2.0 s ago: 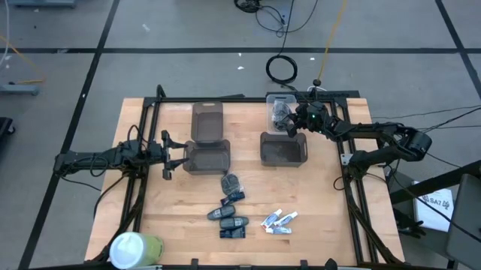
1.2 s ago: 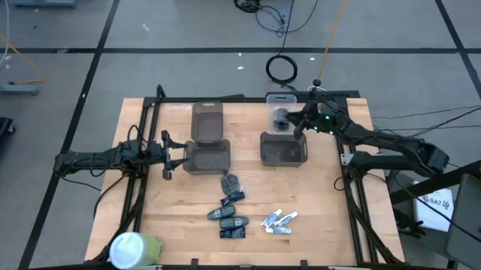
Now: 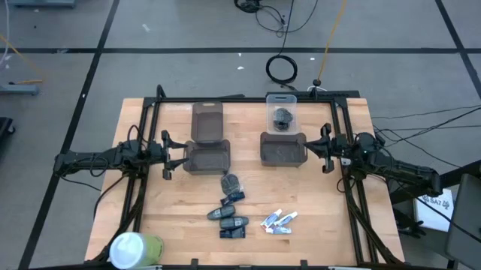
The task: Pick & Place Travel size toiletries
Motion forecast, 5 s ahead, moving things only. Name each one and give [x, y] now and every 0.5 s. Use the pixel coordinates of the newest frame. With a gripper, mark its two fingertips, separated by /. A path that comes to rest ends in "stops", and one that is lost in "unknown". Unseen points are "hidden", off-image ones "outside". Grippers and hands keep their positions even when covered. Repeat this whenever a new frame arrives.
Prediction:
robot's left gripper: [189, 147]/[190, 159] [189, 147]/[190, 159] [190, 147]/[190, 159] [190, 149]/[189, 159] [191, 150]/[190, 160] [222, 171]/[221, 184] [239, 198]/[239, 209] [231, 188]/[234, 198] [226, 179]/[231, 189] [227, 177]/[231, 187] [226, 182]/[230, 192]
robot's right gripper: [306, 143]/[306, 143] [305, 151]/[305, 151] [306, 165]/[306, 165] [302, 158]/[302, 158] stops

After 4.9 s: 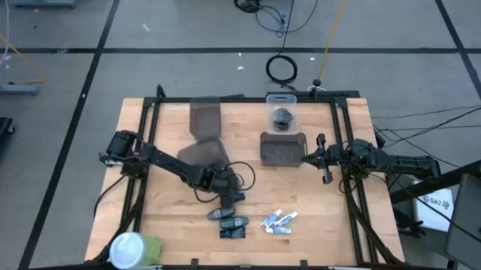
bagged black cable bundle: [231, 184] [231, 184] [232, 184] [237, 186] [233, 188] [211, 192] [191, 184] [194, 177] [222, 179] [250, 170] [265, 143]
gray plastic bin with handles: [204, 157] [201, 160] [201, 160] [206, 167] [205, 167] [201, 165] [196, 160] [193, 157] stops
robot's left gripper: [226, 182]/[230, 192] [226, 182]/[230, 192] [228, 188]/[229, 190] [238, 189]/[238, 189] [232, 192]/[232, 192] [210, 204]/[210, 204] [188, 188]/[188, 188] [196, 177]/[196, 177] [227, 184]/[227, 184] [253, 176]/[253, 176] [262, 144]/[262, 144]

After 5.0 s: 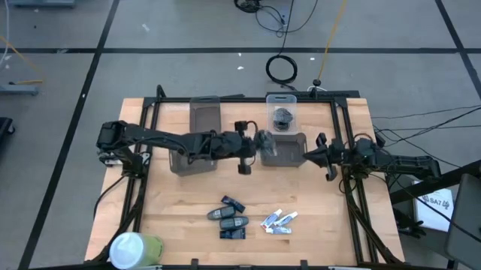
bagged black cable bundle: [265, 143] [252, 133] [257, 134] [257, 134] [257, 134] [257, 135] [259, 138] [262, 136] [278, 130] [287, 121] [290, 111]
robot's left gripper: [262, 144]/[262, 144] [250, 135]/[250, 135] [256, 135]/[256, 135] [256, 135]/[256, 135] [256, 135]/[256, 135] [256, 135]/[256, 136] [260, 140]/[261, 147] [247, 138]/[248, 154] [221, 131]/[223, 145] [204, 128]/[208, 139] [203, 127]/[208, 138]
robot's right gripper: [304, 154]/[304, 154] [305, 144]/[305, 144] [293, 140]/[295, 134] [271, 142]/[274, 133] [258, 144]/[260, 135] [259, 140]/[259, 138] [259, 140]/[259, 140] [262, 137]/[262, 136] [279, 133]/[280, 132] [293, 126]/[293, 126] [293, 111]/[294, 111]

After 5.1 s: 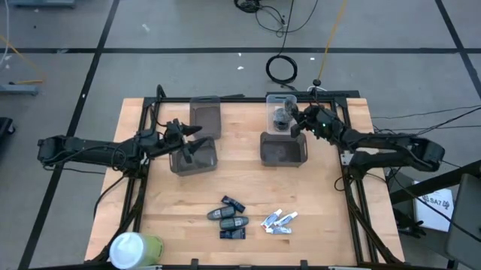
bagged black cable bundle: [291, 110] [287, 111] [286, 112] [285, 113] stops
robot's right gripper: [292, 111]/[293, 110] [287, 112]/[288, 111] [286, 112]/[290, 109] [285, 112]/[291, 108] [283, 112]/[290, 107] [279, 116]/[285, 110] [275, 144]/[275, 133] [282, 188]/[279, 174] [292, 220]/[290, 207] [289, 226]/[286, 213] [286, 222]/[284, 213]

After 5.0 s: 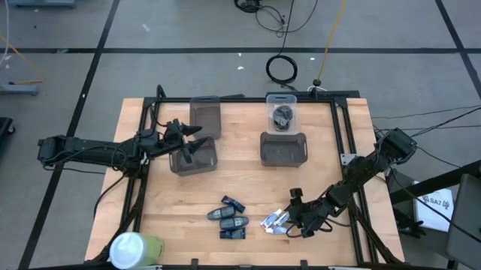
small toothpaste tube: [284, 218] [283, 213] [283, 213] [283, 213] [286, 210] [292, 205] [293, 194] [289, 177] [286, 161] [286, 152] [285, 150]
robot's right gripper: [286, 222]/[284, 213] [285, 216]/[284, 211] [284, 216]/[283, 212] [284, 216]/[283, 212] [288, 213]/[287, 209] [293, 208]/[292, 205] [294, 200]/[293, 196] [288, 179]/[288, 175] [285, 162]/[285, 159] [285, 154]/[286, 150] [284, 152]/[285, 148]

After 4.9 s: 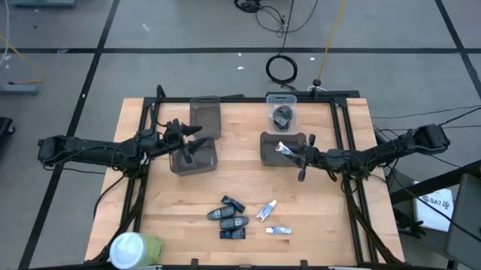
robot's right gripper: [285, 152]/[286, 149] [286, 150]/[287, 147] [286, 152]/[288, 148] [286, 151]/[288, 148] [286, 153]/[288, 147] [283, 152]/[285, 146] [279, 168]/[279, 161] [283, 185]/[281, 179] [289, 202]/[286, 196] [286, 231]/[283, 223] [278, 236]/[275, 224]

